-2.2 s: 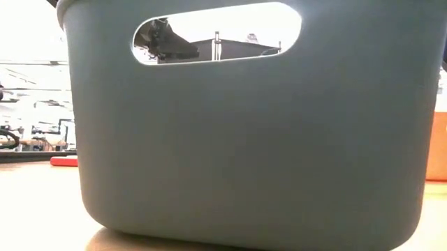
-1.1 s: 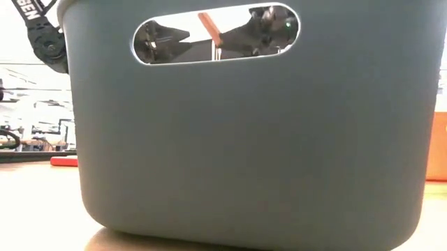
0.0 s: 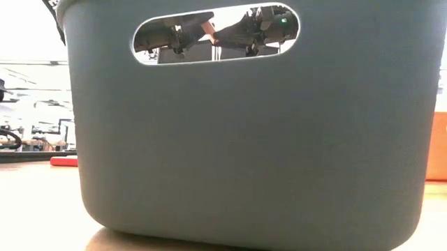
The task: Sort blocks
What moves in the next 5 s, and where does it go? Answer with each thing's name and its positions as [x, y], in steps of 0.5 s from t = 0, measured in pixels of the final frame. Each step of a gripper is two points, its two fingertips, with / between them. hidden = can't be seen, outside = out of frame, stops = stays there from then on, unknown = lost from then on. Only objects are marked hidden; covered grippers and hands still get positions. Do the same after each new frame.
brown wooden block: [209, 31] [210, 31] [205, 24] [201, 17] [243, 22] hidden hidden hidden hidden hidden hidden
left gripper: [213, 14]/[209, 31] [214, 16]/[210, 29] [211, 14]/[203, 21] [209, 12]/[197, 14] [254, 12]/[236, 15] [268, 15]/[250, 17] [261, 20]/[247, 20] [254, 25]/[245, 23] [245, 19]/[233, 22] [235, 10]/[219, 19] [247, 19]/[235, 27]
right gripper: [213, 34]/[214, 44] [214, 33]/[214, 44] [233, 36]/[244, 46] [253, 38]/[274, 47] outside outside outside outside outside outside outside

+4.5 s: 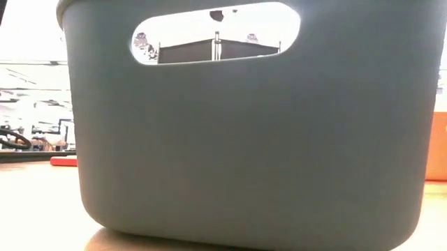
tan wooden block: hidden hidden hidden hidden hidden hidden hidden [257, 38] [253, 40] [247, 42] [240, 45]
left gripper: [235, 10]/[219, 19] [247, 19]/[235, 27] [258, 28]/[250, 35] [218, 18]/[215, 27] [213, 15]/[211, 25] [214, 13]/[214, 22] [226, 18]/[228, 32] [237, 27]/[238, 45] [240, 30]/[240, 47] stops
right gripper: outside outside outside outside outside outside outside [257, 38]/[265, 52] [253, 42]/[260, 50] [247, 47]/[253, 48] [240, 53]/[245, 45]

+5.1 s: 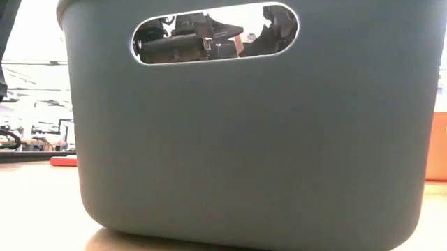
tan wooden block: [239, 45] [238, 47] [235, 49] [230, 50] [225, 51] [221, 54] hidden [252, 45] hidden hidden hidden
left gripper: [243, 29]/[236, 47] [244, 33]/[236, 48] [243, 35]/[233, 48] [239, 35]/[228, 49] [235, 36]/[222, 50] [234, 42]/[216, 55] [237, 45]/[221, 57] [276, 33]/[248, 40] [282, 55]/[260, 58] [258, 50]/[229, 59] [211, 35]/[174, 51]
right gripper: [239, 54]/[244, 45] [238, 52]/[243, 44] [242, 50]/[246, 46] [255, 46]/[255, 51] [269, 44]/[266, 56] [281, 45]/[278, 56] outside outside outside outside outside

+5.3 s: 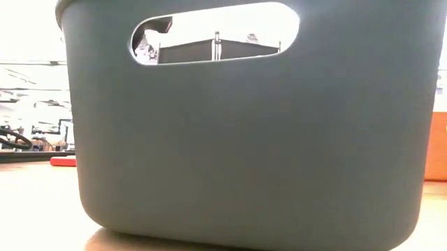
red block: [68, 162] [68, 162] [68, 162] [68, 162] [69, 162] [69, 162] [86, 149] [170, 87] [254, 25] hidden hidden
left gripper: [169, 29]/[140, 49] [103, 90]/[109, 92] [68, 128]/[105, 125] [66, 147]/[101, 144] [64, 161]/[95, 157] [68, 164]/[87, 160] [89, 153]/[95, 150] [177, 83]/[171, 85] [264, 14]/[247, 21] outside outside

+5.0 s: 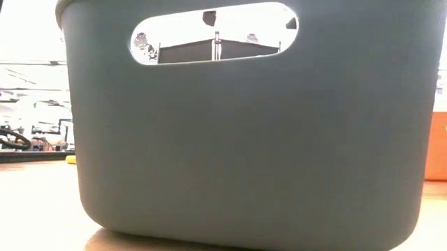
left gripper: outside outside outside outside outside outside outside [252, 29]/[234, 43] outside [198, 13]/[194, 25] [196, 14]/[194, 18]
right gripper: [286, 26]/[293, 19] [276, 25]/[286, 16] outside outside outside outside outside [290, 28]/[296, 24] outside outside outside

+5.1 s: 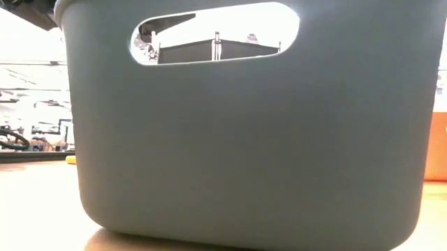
left gripper: [196, 14]/[194, 17] [203, 29]/[202, 38] [211, 41]/[213, 54] [214, 42]/[219, 55] [211, 39]/[219, 53] [210, 35]/[220, 49] [210, 31]/[220, 45] [215, 34]/[223, 46] [211, 38]/[217, 50] [207, 32]/[216, 42] [205, 29]/[215, 39]

